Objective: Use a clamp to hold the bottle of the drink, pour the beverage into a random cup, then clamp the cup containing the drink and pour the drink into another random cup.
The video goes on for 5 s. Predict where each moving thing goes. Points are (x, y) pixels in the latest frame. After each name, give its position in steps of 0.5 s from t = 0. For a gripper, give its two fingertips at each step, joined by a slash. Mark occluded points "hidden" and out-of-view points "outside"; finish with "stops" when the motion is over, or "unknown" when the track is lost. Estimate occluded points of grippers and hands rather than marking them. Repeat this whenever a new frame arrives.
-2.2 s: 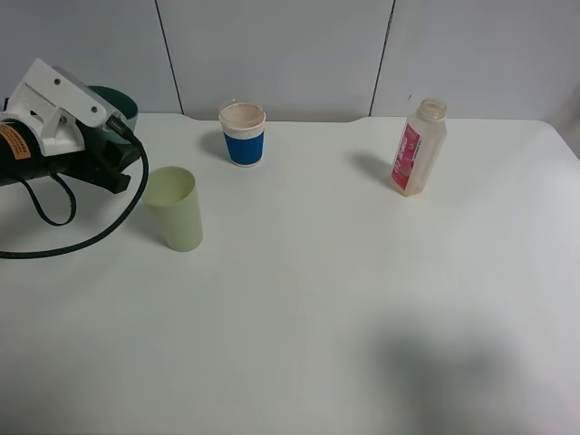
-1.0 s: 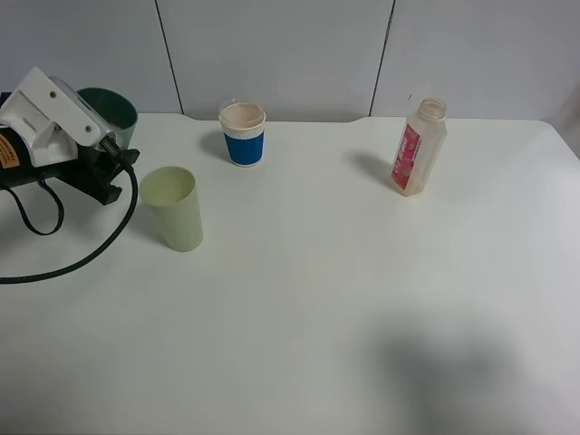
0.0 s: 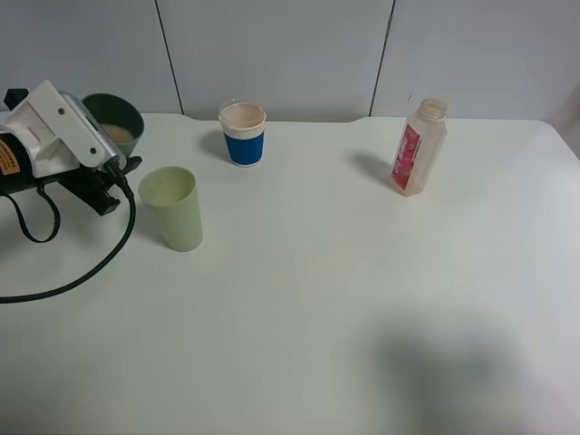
teal plastic cup: (106, 136) (105, 133) (113, 130) (114, 132) (115, 129) (117, 126) (116, 126) (117, 125) (117, 122) (117, 119) (116, 116)
black robot gripper: (140, 160)/(99, 120) (140, 156)/(98, 116) (149, 155)/(108, 112) (149, 158)/(111, 110) (149, 155)/(113, 104) (149, 152)/(115, 99) (147, 153)/(117, 97) (146, 152)/(119, 95) (144, 150)/(120, 91) (142, 148)/(122, 88) (140, 146)/(122, 83)

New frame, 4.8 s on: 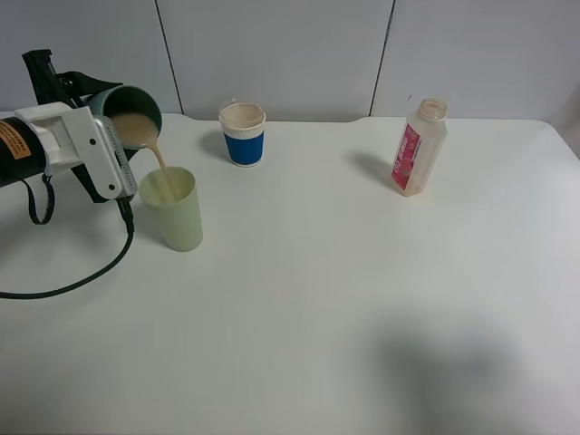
teal plastic cup: (117, 117) (115, 115) (114, 112) (113, 106) (111, 95) (109, 85) stops
black robot gripper: (141, 147)/(122, 85) (139, 145)/(121, 81) (137, 143)/(120, 76) (135, 137)/(117, 67) (132, 126)/(113, 54) (129, 116)/(108, 41) (128, 115)/(107, 39) (127, 114)/(107, 37) (125, 113)/(107, 35) (121, 112)/(106, 33) (118, 111)/(106, 31)

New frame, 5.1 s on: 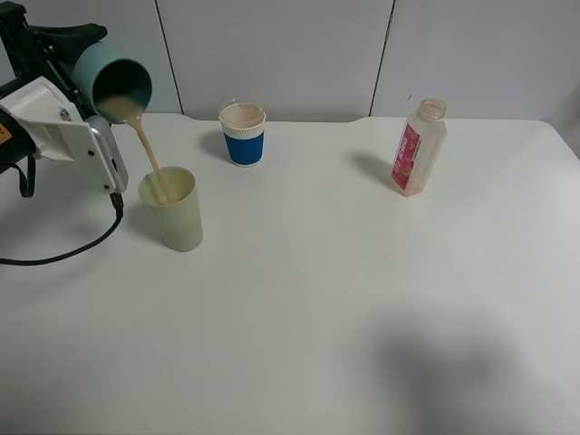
teal plastic cup: (109, 81) (111, 83) (111, 83) (106, 77) (95, 63) (102, 97) (96, 127) (77, 138) (64, 148) (77, 152) (90, 155)
black robot gripper: (117, 111)/(106, 31) (113, 112)/(109, 33) (112, 112)/(110, 33) (120, 108)/(103, 29) (140, 87)/(72, 36) (144, 115)/(82, 84) (133, 139)/(78, 119) (114, 145)/(61, 130) (100, 151)/(49, 140) (110, 154)/(63, 144) (121, 156)/(75, 147)

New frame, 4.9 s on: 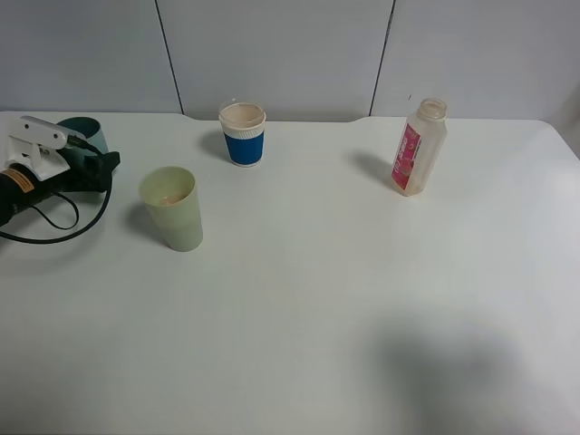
black robot gripper: (119, 156)/(74, 147) (122, 157)/(77, 148) (124, 158)/(78, 148) (126, 150)/(70, 142) (123, 130)/(66, 122) (114, 99)/(59, 93) (99, 55)/(41, 49) (83, 20)/(25, 21) (75, 2)/(17, 3) (93, 0)/(38, 0) (43, 0)/(0, 0)

